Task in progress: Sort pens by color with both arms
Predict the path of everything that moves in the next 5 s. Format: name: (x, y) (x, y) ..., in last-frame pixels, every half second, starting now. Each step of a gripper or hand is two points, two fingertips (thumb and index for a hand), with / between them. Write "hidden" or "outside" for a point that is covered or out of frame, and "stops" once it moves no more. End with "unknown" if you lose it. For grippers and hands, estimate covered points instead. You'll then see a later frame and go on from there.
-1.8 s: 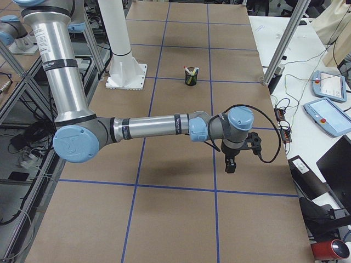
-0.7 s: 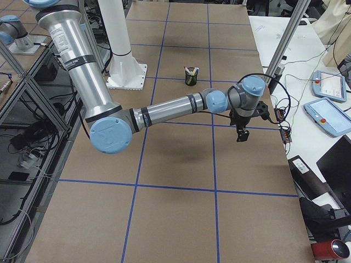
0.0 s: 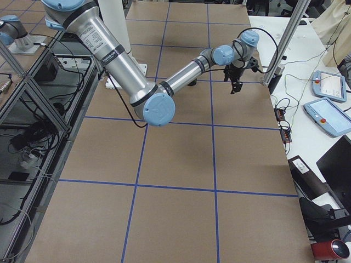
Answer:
hand on the left: outside outside outside outside outside outside (273, 3)/(269, 5) (267, 12)/(263, 14) stops
hand on the right: outside outside outside outside outside outside (274, 5)/(269, 7) (268, 15)/(262, 18) stops
robot's right gripper: (226, 83)/(232, 94) (217, 63)/(221, 73) (210, 57)/(214, 66) (203, 60)/(208, 68) (200, 63)/(205, 70) (196, 66)/(201, 72) (195, 66)/(198, 71) (198, 65)/(201, 70) (199, 66)/(202, 71) (197, 68)/(200, 72) (196, 68)/(198, 72)

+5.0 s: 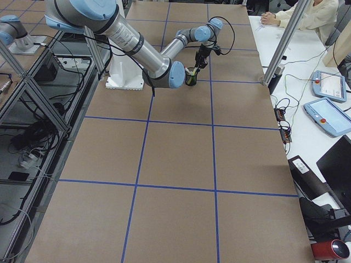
blue marker: (192, 76) (192, 76) (192, 76) (192, 76) (192, 76) (192, 76) (192, 76) (195, 73) (199, 66) (204, 60) (207, 75)
hand on the left: (267, 13)/(262, 15) (267, 13)/(262, 15) (267, 13)/(262, 15) (266, 13)/(261, 15) (266, 13)/(261, 15) (265, 12)/(261, 14) (263, 9)/(259, 12) (262, 7)/(259, 10) (262, 5)/(259, 9) (262, 3)/(259, 7) (259, 7)/(255, 10)
hand on the right: (267, 16)/(261, 19) (267, 16)/(261, 19) (267, 16)/(261, 19) (267, 16)/(261, 19) (266, 16)/(261, 18) (265, 15)/(260, 17) (263, 12)/(259, 15) (262, 10)/(258, 13) (261, 9)/(257, 12) (261, 8)/(257, 10) (258, 10)/(254, 13)
robot's right gripper: (196, 68)/(198, 72) (196, 68)/(197, 71) (196, 67)/(197, 70) (196, 68)/(197, 70) (196, 68)/(197, 70) (197, 68)/(197, 70) (197, 68)/(197, 70) (198, 67)/(199, 69) (202, 61)/(203, 62) (210, 52)/(210, 53) (218, 61)/(218, 63)

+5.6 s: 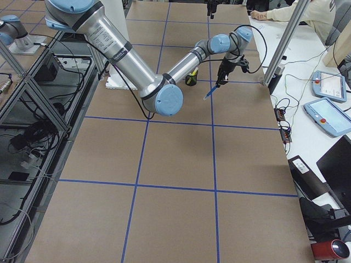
blue marker: (211, 92) (213, 95) (212, 87) (208, 86) (205, 87) (207, 91) stops
hand on the left: (254, 11)/(251, 14) (254, 11)/(251, 14) (254, 11)/(251, 14) (254, 11)/(251, 14) (254, 11)/(251, 14) (256, 11)/(252, 14) (260, 13)/(256, 15) (264, 14)/(259, 17) stops
hand on the right: (255, 13)/(251, 16) (255, 13)/(251, 16) (255, 13)/(251, 16) (255, 13)/(251, 16) (255, 13)/(251, 16) (256, 14)/(252, 16) (260, 15)/(255, 18) (264, 17)/(258, 20) stops
robot's left gripper: (208, 17)/(211, 19) (207, 33)/(212, 38) (204, 44)/(209, 50) (203, 47)/(209, 52) (203, 47)/(208, 52) (201, 48)/(206, 54) (195, 55)/(199, 62) (192, 60)/(195, 67) (191, 61)/(193, 68) (191, 62)/(191, 68) (188, 64)/(188, 70)
robot's right gripper: (217, 85)/(217, 87) (218, 89)/(218, 91) (219, 82)/(219, 84) (212, 79)/(212, 81) (210, 79)/(210, 82) (215, 75)/(216, 83) (226, 72)/(227, 83) (227, 74)/(228, 85) stops

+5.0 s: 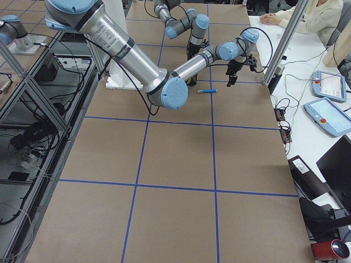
white marker with red cap: hidden hidden hidden hidden hidden hidden hidden hidden hidden (215, 79) (210, 83)
robot's left gripper: (187, 64)/(188, 70) (186, 66)/(186, 70) (185, 67)/(185, 70) (185, 68)/(184, 70) (184, 67)/(184, 68) (181, 57)/(181, 58) (192, 49)/(192, 51) (208, 60)/(208, 62) (212, 68)/(212, 69) (209, 72)/(209, 74) (206, 74)/(205, 77)

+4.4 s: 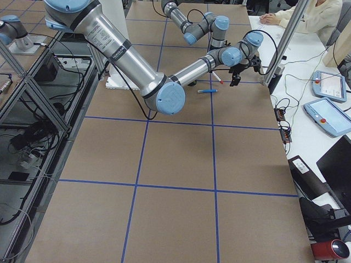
white marker with red cap: (217, 77) (211, 82) (206, 87) stops
robot's left gripper: (210, 71)/(210, 73) (206, 74)/(206, 76) (207, 72)/(206, 75) (212, 57)/(212, 60) (212, 43)/(211, 46) (212, 36)/(211, 39) (210, 33)/(209, 36) stops
robot's right gripper: (230, 73)/(231, 86) (230, 74)/(231, 86) (230, 72)/(231, 84) (230, 67)/(230, 79) (223, 62)/(220, 72) (207, 60)/(203, 68) (195, 63)/(191, 70) (190, 63)/(187, 70) (188, 64)/(187, 71) (186, 66)/(185, 72) (185, 67)/(185, 72)

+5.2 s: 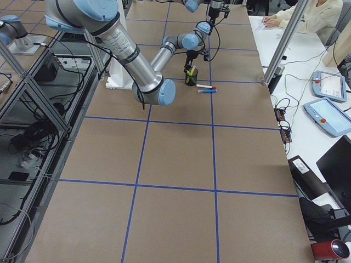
green highlighter: (191, 77) (191, 77) (191, 76) (191, 74) (193, 65) (201, 67) (211, 70) (218, 73) (215, 76) (212, 79) (211, 81)
robot's left gripper: (210, 32)/(209, 35) (210, 32)/(208, 35) (210, 32)/(208, 35) (210, 33)/(208, 35) (210, 33)/(208, 36) (209, 34)/(208, 37) (209, 34)/(207, 37) (208, 34)/(207, 37) (208, 35)/(207, 37) (208, 35)/(207, 38) (210, 40)/(210, 43)
robot's right gripper: (185, 68)/(185, 72) (185, 69)/(185, 72) (185, 70)/(185, 72) (186, 67)/(185, 69) (186, 59)/(185, 61) (194, 54)/(194, 56) (209, 61)/(209, 63) (211, 69)/(211, 70) (209, 72)/(209, 73) (211, 67)/(211, 73) (219, 69)/(221, 79)

